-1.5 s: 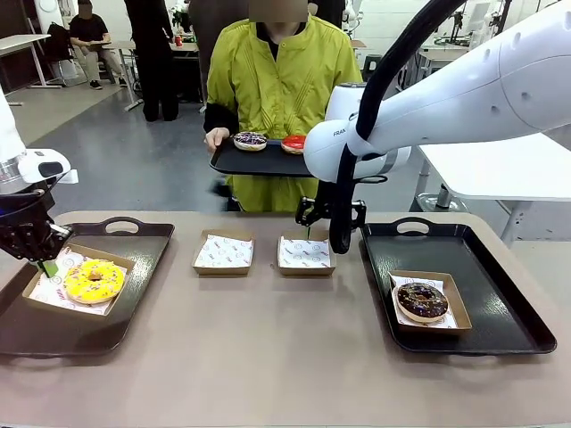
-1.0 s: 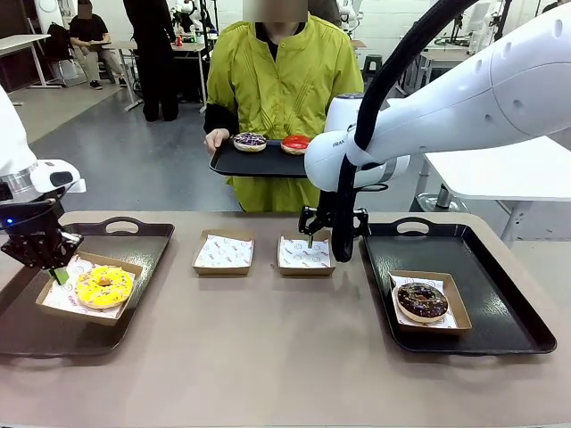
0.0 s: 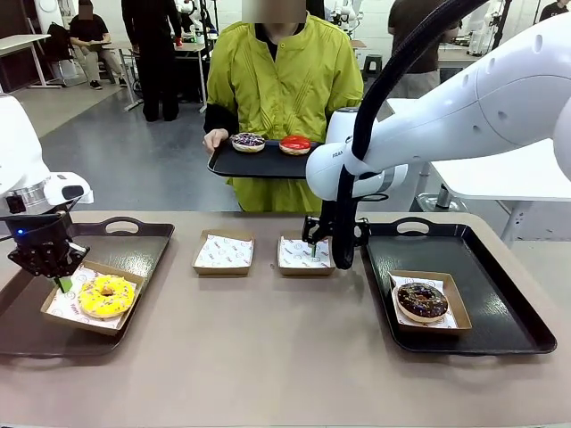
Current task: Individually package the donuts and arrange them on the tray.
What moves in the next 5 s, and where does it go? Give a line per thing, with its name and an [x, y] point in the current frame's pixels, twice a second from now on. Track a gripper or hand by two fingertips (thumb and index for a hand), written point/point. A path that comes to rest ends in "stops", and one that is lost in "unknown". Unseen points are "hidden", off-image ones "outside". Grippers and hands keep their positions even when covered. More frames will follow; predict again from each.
paper-lined cardboard box: [306, 253] [306, 253] [305, 252] [303, 251] [302, 212] [300, 191] [299, 185] stops
red glazed donut: [295, 144] [296, 145] [296, 145] [296, 146] [296, 146] [295, 145] [293, 144] [288, 135] [286, 142] [295, 166] [303, 179]
hand on the left: [216, 145]/[213, 152] [216, 146]/[214, 153] [217, 147]/[214, 154] [219, 148]/[213, 155] [223, 137]/[212, 153] [284, 143]/[299, 135] [284, 143]/[303, 137] [279, 136]/[302, 130] [274, 144]/[295, 138] [280, 167]/[298, 164] [270, 162]/[287, 161]
robot's left gripper: [76, 289]/[54, 289] [78, 289]/[47, 288] [83, 288]/[39, 287] [84, 285]/[38, 285] [48, 226]/[18, 251] outside outside outside stops
robot's right gripper: [341, 260]/[322, 258] [336, 259]/[325, 258] [331, 258]/[330, 258] [329, 255]/[329, 255] [330, 216]/[330, 216] [330, 191]/[329, 191] [329, 182]/[328, 182] stops

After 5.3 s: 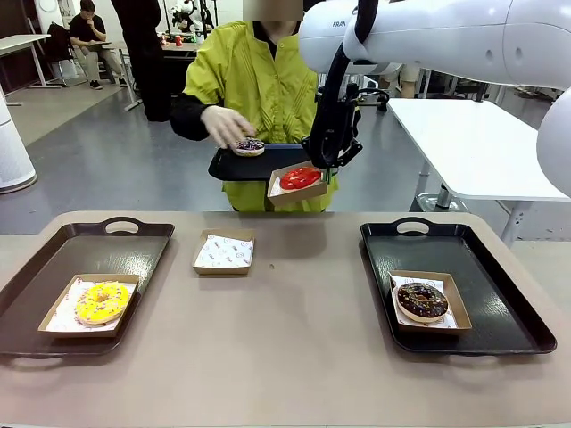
paper-lined cardboard box: [297, 183] [335, 180] [383, 182] [412, 197] [419, 215] [419, 218] [419, 218] [419, 219] [415, 224] [412, 230] [410, 236]
red glazed donut: [301, 179] [331, 178] [376, 182] [403, 196] [410, 215] [410, 218] [410, 218] [410, 219] [407, 224] [404, 230] [402, 236]
dark donut with white and purple sprinkles: [248, 147] [237, 148] [229, 148] [227, 149] [232, 149] [242, 148] [248, 146] stops
small black tray: [272, 162] [261, 163] [253, 163] [251, 164] [256, 165] [266, 165] [273, 163] stops
hand on the left: [239, 140]/[254, 134] [211, 151]/[212, 153] [197, 156]/[192, 161] [195, 157]/[190, 162] [200, 157]/[196, 162] [211, 154]/[206, 159] [217, 152]/[213, 158] stops
hand on the right: outside [316, 158]/[321, 164] [313, 156]/[318, 163] [311, 157]/[316, 163] [317, 159]/[322, 166] [328, 159]/[332, 167] [333, 159]/[337, 166] [336, 158]/[340, 165] stops
robot's left gripper: outside outside [34, 142]/[11, 178] [127, 151]/[89, 169] [171, 190]/[130, 193] [192, 220]/[153, 217] [211, 237]/[174, 236] [210, 237]/[174, 236] [210, 238]/[173, 237] [214, 247]/[178, 246] [220, 246]/[185, 245]
robot's right gripper: [328, 182]/[327, 182] [344, 182]/[344, 182] [421, 180]/[420, 180] [438, 202]/[437, 202] [446, 219]/[445, 219] [446, 219]/[445, 219] [446, 219]/[445, 219] [446, 219]/[445, 219] [444, 221]/[443, 221] [436, 231]/[435, 231] [436, 238]/[435, 238]

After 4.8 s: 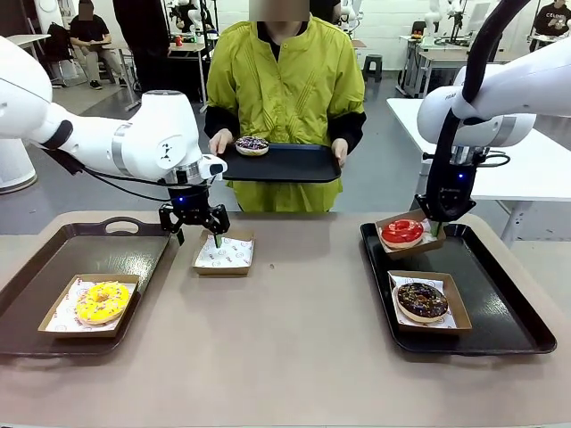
paper-lined cardboard box: [410, 234] [410, 240] [410, 247] stops
paper-lined cardboard box: [224, 252] [224, 252] [224, 252] [226, 254] [223, 246] [216, 214] [214, 193] [216, 185] [219, 177] stops
red glazed donut: [402, 234] [402, 239] [402, 245] stops
dark donut with white and purple sprinkles: [252, 145] [252, 145] [252, 145] [252, 145] [252, 145] [253, 144] [253, 144] [253, 146] [252, 147] [244, 143] [231, 156]
hand on the left: [220, 152]/[216, 157] [221, 152]/[216, 157] [221, 152]/[216, 157] [221, 152]/[216, 157] [223, 149]/[218, 156] [226, 143]/[216, 157] [232, 144]/[228, 156] [241, 149]/[250, 152] [250, 153]/[272, 149] [235, 146]/[262, 142] [220, 158]/[250, 155]
robot's left gripper: [218, 245]/[183, 244] [211, 250]/[196, 250] [206, 249]/[202, 249] [204, 248]/[202, 248] [201, 246]/[201, 246] [190, 199]/[189, 199] [186, 177]/[185, 178] [190, 170]/[189, 170] stops
robot's right gripper: [436, 234]/[435, 234] [443, 241]/[426, 240] [448, 238]/[421, 237] [453, 236]/[418, 234] [457, 234]/[420, 230] [512, 224]/[485, 197] [560, 222]/[548, 186] outside stops

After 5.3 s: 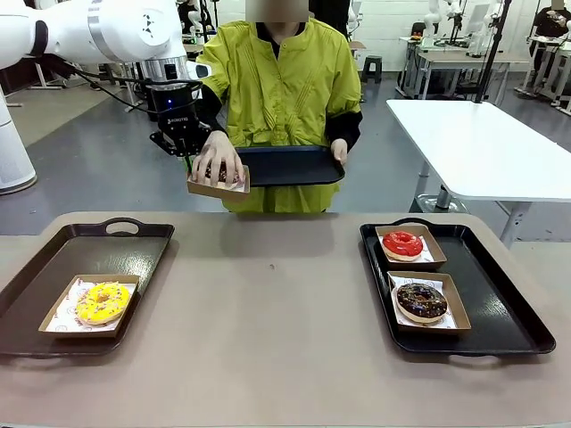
paper-lined cardboard box: [219, 179] [219, 180] [208, 175] [143, 168] [99, 197] [103, 226] [103, 226] [100, 229] [100, 239] [101, 247] [101, 247]
dark donut with white and purple sprinkles: [219, 174] [216, 176] [211, 172] [150, 167] [108, 196] [113, 226] [113, 227] [109, 230] [108, 240] [108, 245] [108, 245]
small black tray: [283, 166] [279, 162] [270, 162] [263, 162] [276, 159] [319, 150] [366, 140] [401, 137] [444, 144] [468, 153] [485, 162]
hand on the left: [214, 175]/[243, 181] [230, 148]/[247, 151] [212, 150]/[211, 154] [205, 152]/[200, 158] [217, 152]/[214, 160] [269, 150]/[270, 161] [332, 146]/[334, 155] [397, 146]/[397, 154] [448, 153]/[454, 163] [472, 161]/[482, 170] [485, 165]/[502, 179]
hand on the right: [337, 159]/[343, 164] [336, 158]/[341, 165] [327, 159]/[332, 166] [321, 159]/[327, 165] [329, 152]/[335, 158] [353, 134]/[367, 139] [376, 121]/[394, 123] [390, 117]/[406, 118] [411, 125]/[424, 128] [429, 131]/[443, 132] [450, 144]/[462, 139]
robot's left gripper: [191, 170]/[190, 170] [191, 170]/[190, 170] [186, 167]/[186, 167] [109, 152]/[108, 152] [70, 193]/[70, 193] [78, 215]/[78, 215] [78, 215]/[78, 215] [75, 218]/[75, 218] [75, 232]/[75, 232] [91, 231]/[60, 232] [90, 228]/[61, 229]

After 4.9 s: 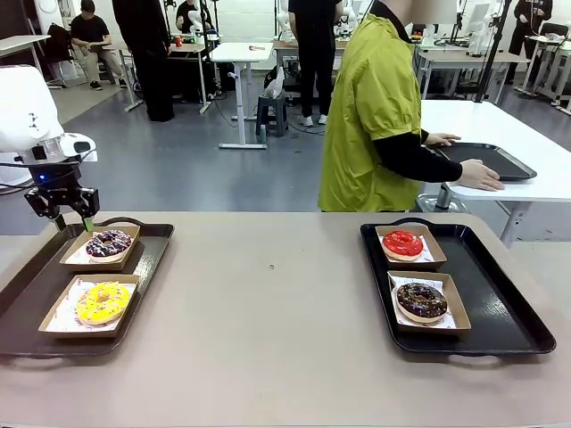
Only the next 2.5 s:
hand on the left: [484, 164]/[500, 177] [489, 170]/[509, 185] stops
robot's left gripper: [89, 230]/[63, 230] [93, 226]/[61, 229] [45, 197]/[17, 215] outside outside outside

